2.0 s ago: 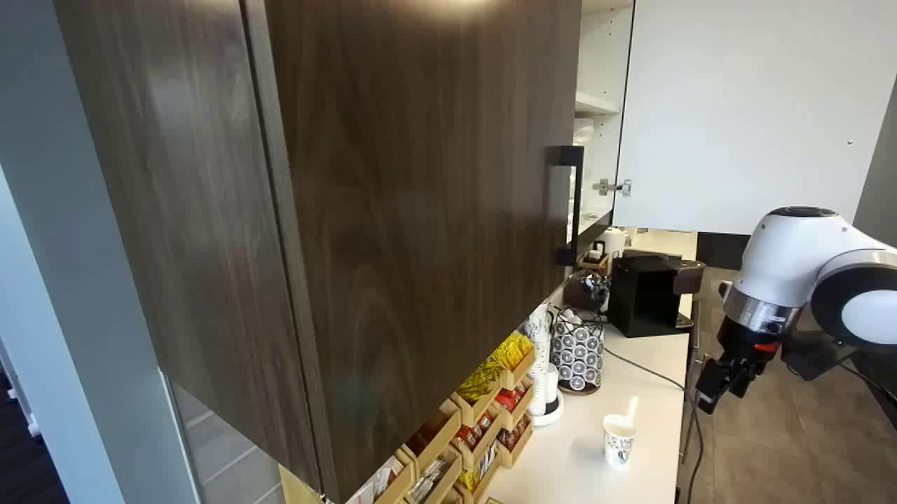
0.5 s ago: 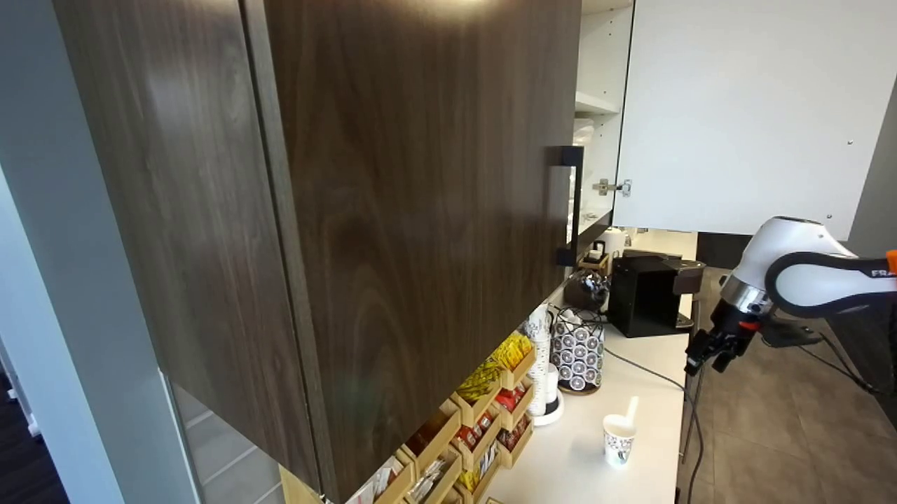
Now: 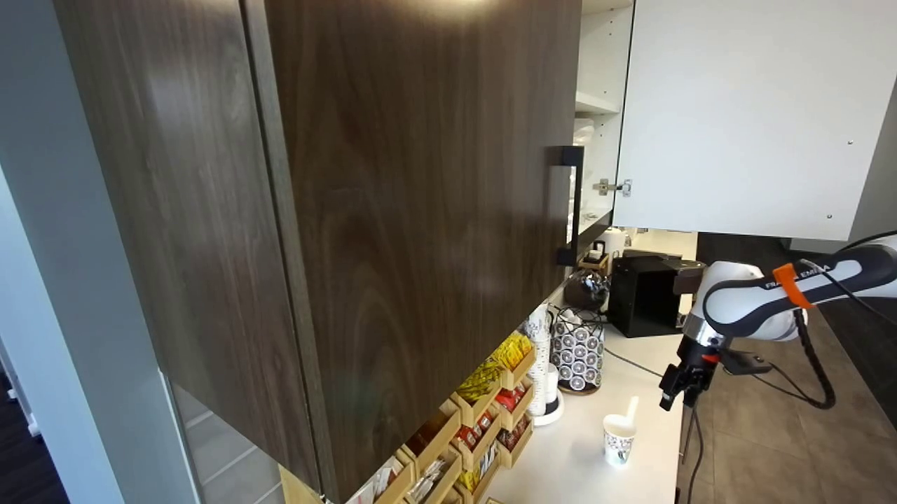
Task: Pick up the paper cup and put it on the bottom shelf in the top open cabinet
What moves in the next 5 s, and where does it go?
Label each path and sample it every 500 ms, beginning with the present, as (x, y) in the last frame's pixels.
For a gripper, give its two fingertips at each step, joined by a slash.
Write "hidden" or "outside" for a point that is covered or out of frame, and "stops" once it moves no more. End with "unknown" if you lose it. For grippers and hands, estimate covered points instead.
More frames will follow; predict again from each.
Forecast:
white patterned paper cup: (618, 440) (618, 440) (618, 440) (618, 440) (618, 440) (618, 440) (620, 434) (625, 420) (629, 396) (632, 385) (634, 363)
gripper: (687, 405)/(666, 409) (682, 404)/(662, 408) (686, 393)/(662, 394) (667, 404)/(644, 407) (651, 417)/(629, 422) (651, 426)/(629, 431) (641, 436)/(633, 438) (637, 420)/(636, 420) (641, 389)/(641, 389) (645, 379)/(645, 379) (647, 353)/(646, 354)

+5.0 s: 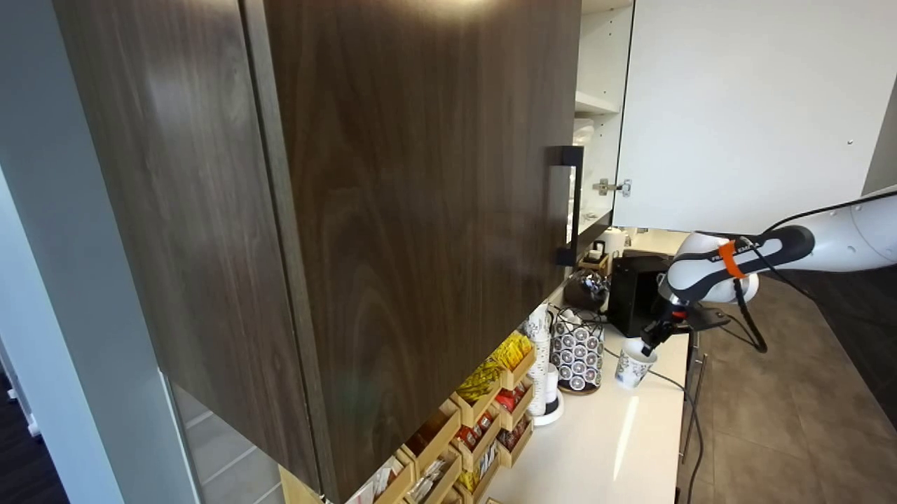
white patterned paper cup: (634, 363) (636, 294) (636, 259) (636, 240) (637, 203) (619, 187) (606, 195) (603, 199) (603, 196) (596, 195) (595, 195)
gripper: (647, 353)/(646, 354) (652, 284)/(651, 284) (651, 247)/(650, 247) (649, 234)/(648, 234) (655, 192)/(654, 193) (636, 178)/(636, 178) (621, 190)/(620, 190) (618, 192)/(617, 192) (618, 191)/(617, 191) (613, 191)/(612, 191) (610, 194)/(609, 194)

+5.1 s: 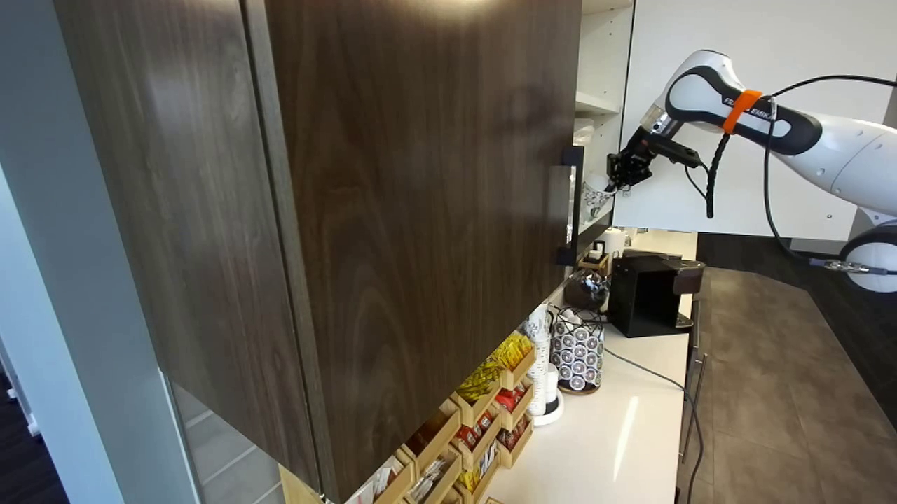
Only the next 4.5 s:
gripper: (611, 195)/(608, 194) (614, 200)/(596, 193) (613, 202)/(587, 191) (609, 205)/(584, 195) (606, 201)/(587, 192) (608, 190)/(583, 177) (610, 174)/(586, 161) (623, 148)/(602, 136) (646, 144)/(626, 135) (662, 161)/(644, 154)

